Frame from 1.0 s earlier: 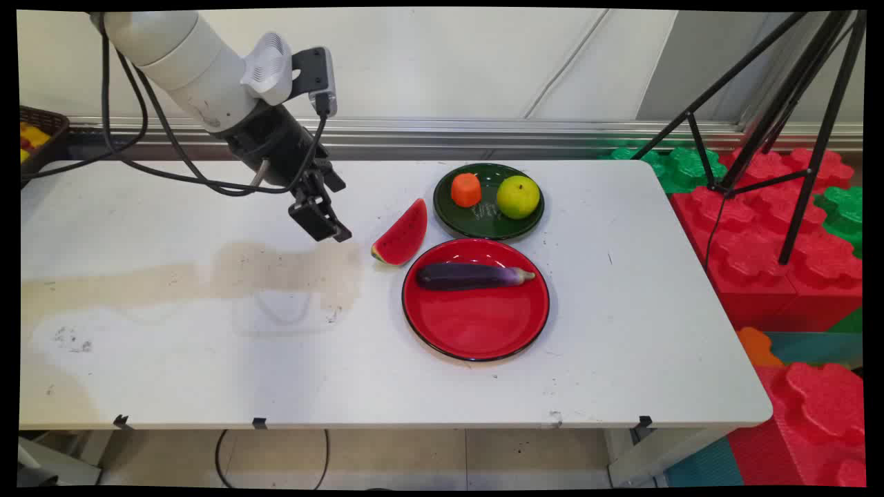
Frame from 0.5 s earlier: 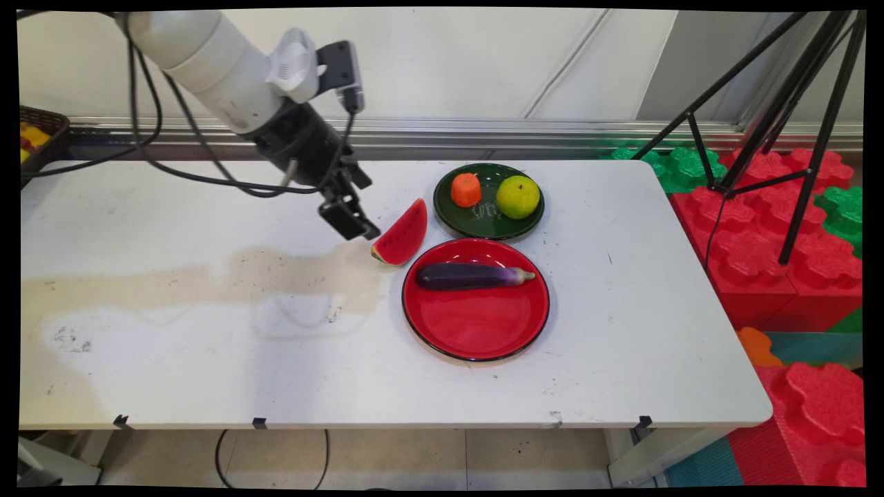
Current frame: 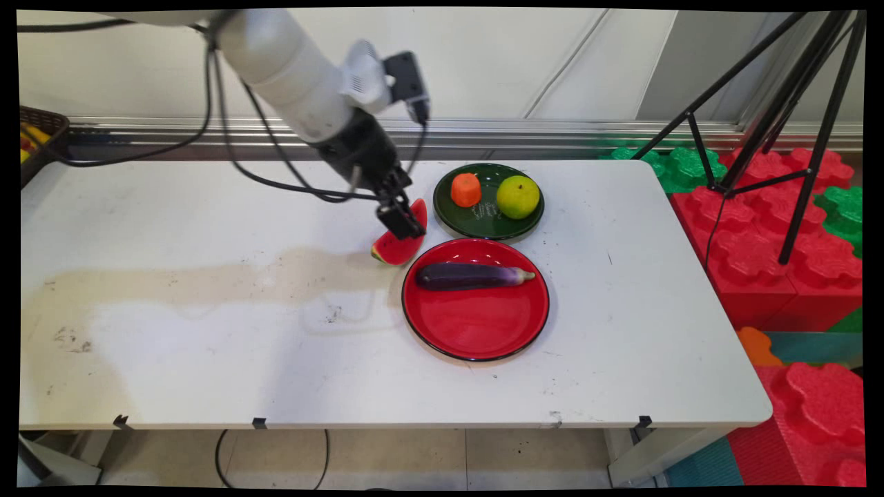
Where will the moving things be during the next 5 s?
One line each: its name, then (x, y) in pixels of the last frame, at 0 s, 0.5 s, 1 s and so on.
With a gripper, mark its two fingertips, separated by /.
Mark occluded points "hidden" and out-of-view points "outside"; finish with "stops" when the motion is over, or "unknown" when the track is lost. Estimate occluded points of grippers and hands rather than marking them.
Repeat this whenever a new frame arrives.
purple eggplant: (472, 276) (472, 276) (472, 276) (472, 276) (472, 277) (464, 259) (433, 224) (383, 198) (333, 171) (326, 188) (328, 204)
black robot gripper: (417, 235)/(407, 184) (448, 264)/(441, 212) (464, 289)/(459, 241) (469, 297)/(465, 252) (467, 287)/(466, 267) (456, 269)/(455, 249) (423, 232)/(423, 213) (372, 205)/(375, 187) (320, 178)/(326, 162) (318, 196)/(325, 180) (321, 211)/(329, 195)

